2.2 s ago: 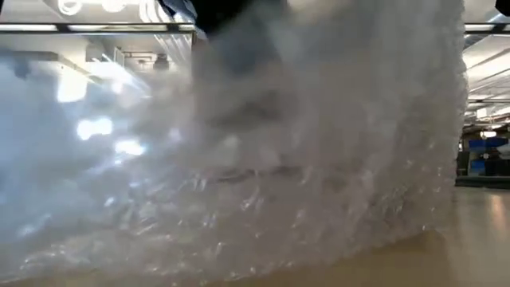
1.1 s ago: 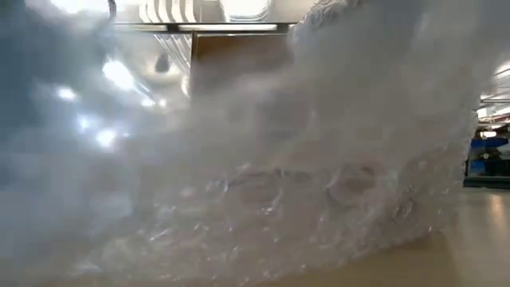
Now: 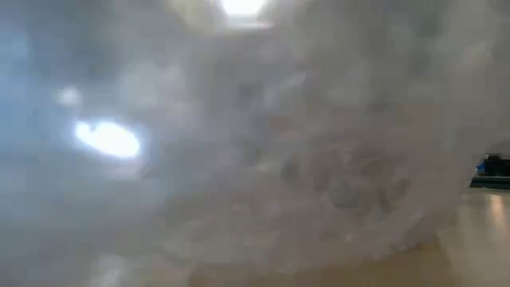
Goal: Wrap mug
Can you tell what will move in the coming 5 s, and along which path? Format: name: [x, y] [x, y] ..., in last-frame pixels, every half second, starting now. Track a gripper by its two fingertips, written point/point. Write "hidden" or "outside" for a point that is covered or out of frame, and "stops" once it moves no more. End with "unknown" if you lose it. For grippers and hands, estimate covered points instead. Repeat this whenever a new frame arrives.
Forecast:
bubble wrap sheet: [259, 132] [347, 104] [367, 108] [371, 108] [375, 108] [377, 108] stops
left gripper: [100, 68]/[80, 80] [275, 56]/[259, 64] [323, 60]/[307, 68] [351, 64]/[339, 72] [354, 54]/[339, 65] [311, 46]/[297, 54] [256, 38]/[245, 42] [268, 48]/[256, 52] [295, 63]/[283, 68] [323, 77]/[309, 83] [335, 70]/[321, 77]
right gripper: outside outside outside outside [414, 44]/[438, 44] [414, 42]/[438, 42] [414, 40]/[438, 40] outside outside outside [394, 40]/[418, 40]

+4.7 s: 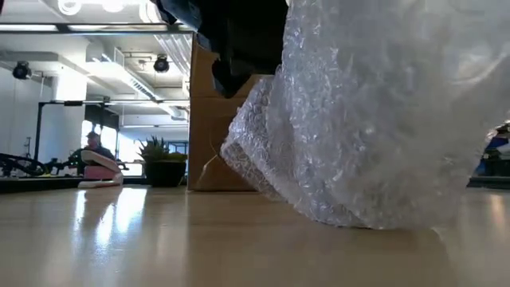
patterned mug: [375, 136] [375, 136] [375, 136] [375, 136] [375, 136] [372, 135] [370, 135] [370, 135] [369, 134] [366, 133] [360, 131]
bubble wrap sheet: [379, 110] [380, 108] [383, 108] [387, 108] [388, 109] [378, 111] [372, 112] [370, 113] [368, 114] [366, 114] [362, 114]
left gripper: [328, 80]/[315, 86] [339, 64]/[325, 72] [323, 80]/[310, 86] [335, 77]/[321, 84] [335, 79]/[322, 85] [335, 80]/[321, 86] [352, 30]/[336, 38] [356, 59]/[343, 67] [358, 68]/[346, 76] [356, 55]/[343, 63] [345, 50]/[332, 58]
right gripper: outside [394, 40]/[418, 40] [394, 37]/[418, 37] [388, 39]/[412, 39] [383, 40]/[407, 40] [376, 47]/[397, 47] [371, 49]/[391, 49] [373, 35]/[393, 35] [374, 32]/[394, 32] [372, 43]/[392, 43] [368, 51]/[388, 51]

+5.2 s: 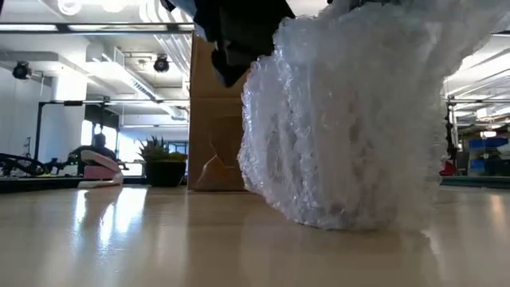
patterned mug: [355, 129] [353, 129] [352, 129] [352, 129] [355, 129] [358, 131] [356, 133] [355, 134] [359, 130] [345, 125] [345, 126]
bubble wrap sheet: [356, 114] [355, 113] [355, 114] [357, 114] [359, 115] [359, 118] [352, 124] [351, 125] [349, 122] [323, 121] [323, 122]
left gripper: [327, 64]/[313, 72] [325, 68]/[312, 76] [322, 40]/[312, 47] [303, 18]/[295, 24] [294, 56]/[283, 63] [335, 58]/[320, 65] [335, 33]/[319, 39] [287, 88]/[271, 93] [289, 60]/[275, 70] [265, 23]/[250, 39] [291, 68]/[277, 76]
right gripper: [363, 48]/[382, 48] [363, 29]/[382, 29] [363, 31]/[382, 31] [363, 45]/[382, 45] [363, 51]/[382, 51] [363, 59]/[382, 59] [363, 66]/[382, 66] [359, 74]/[379, 74] [364, 68]/[385, 68] [355, 52]/[378, 52] [347, 41]/[367, 41]

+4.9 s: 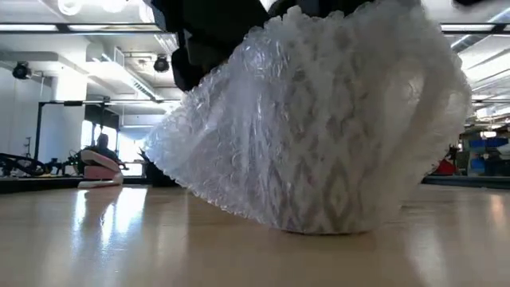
patterned mug: [345, 126] [345, 126] [345, 126] [345, 126] [345, 126] [345, 126] [335, 121] [329, 113] [343, 113] [351, 126] [351, 126]
bubble wrap sheet: [323, 122] [323, 121] [323, 121] [322, 122] [320, 122] [317, 123] [308, 124] [303, 121] [316, 120] [321, 122] [321, 123]
left gripper: [291, 68]/[277, 76] [291, 68]/[277, 76] [295, 68]/[281, 76] [297, 68]/[283, 76] [301, 68]/[286, 77] [305, 68]/[289, 78] [297, 77]/[281, 86] [291, 84]/[275, 92] [302, 77]/[287, 85] [316, 61]/[302, 70] [305, 51]/[291, 61]
right gripper: [339, 52]/[359, 52] [379, 0]/[398, 0] [372, 49]/[397, 52] [365, 68]/[386, 68] [400, 78]/[424, 79] [436, 88]/[461, 90] [398, 56]/[423, 57] outside outside [359, 57]/[381, 57] [358, 65]/[380, 65]

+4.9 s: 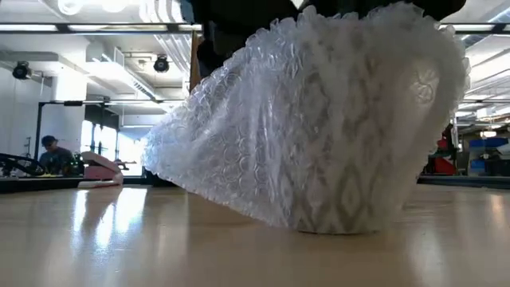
patterned mug: [351, 126] [351, 126] [351, 126] [349, 126] [343, 126] [337, 126] [336, 126] [336, 125] [336, 124] [328, 125] [325, 124]
bubble wrap sheet: [321, 123] [321, 123] [322, 122] [325, 122] [315, 123] [305, 123] [303, 124] [307, 123] [311, 122] [300, 125] [296, 125]
left gripper: [319, 52]/[305, 62] [262, 45]/[248, 55] [267, 31]/[251, 43] [299, 24]/[282, 37] [306, 35]/[290, 46] [313, 46]/[297, 56] [271, 33]/[254, 44] [282, 38]/[266, 49] [293, 44]/[277, 54] [303, 52]/[287, 62] [307, 52]/[291, 62]
right gripper: [359, 64]/[381, 64] [355, 68]/[376, 68] [354, 69]/[375, 69] [350, 75]/[371, 75] [345, 74]/[366, 74] [340, 72]/[361, 72] [339, 69]/[361, 69] [343, 57]/[366, 57] [347, 44]/[371, 44] [347, 64]/[371, 64] [335, 48]/[359, 48]

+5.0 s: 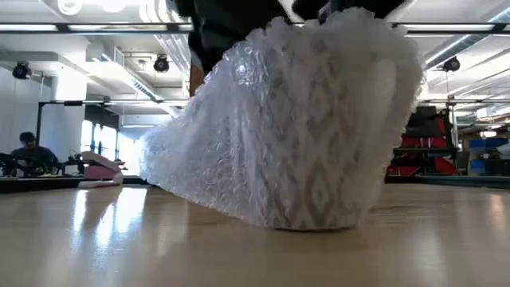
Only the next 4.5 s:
patterned mug: [325, 124] [328, 125] [328, 125] [335, 124] [309, 132] [329, 111] [386, 83] [394, 112] [403, 141] [406, 159]
bubble wrap sheet: [296, 125] [299, 125] [299, 125] [311, 124] [293, 127] [314, 122] [363, 118] [369, 133] [375, 149] [379, 159]
left gripper: [307, 52]/[291, 62] [307, 18]/[291, 28] [295, 8]/[280, 16] [261, 0]/[249, 5] [247, 0]/[233, 2] [239, 0]/[223, 0] outside outside outside [312, 114]/[296, 126]
right gripper: [335, 48]/[359, 48] [331, 28]/[351, 28] [328, 18]/[348, 18] [343, 52]/[394, 52] [334, 82]/[372, 103] [350, 63]/[392, 87] [389, 22]/[446, 31] [407, 58]/[455, 70] [424, 94]/[465, 108] [442, 116]/[482, 132]

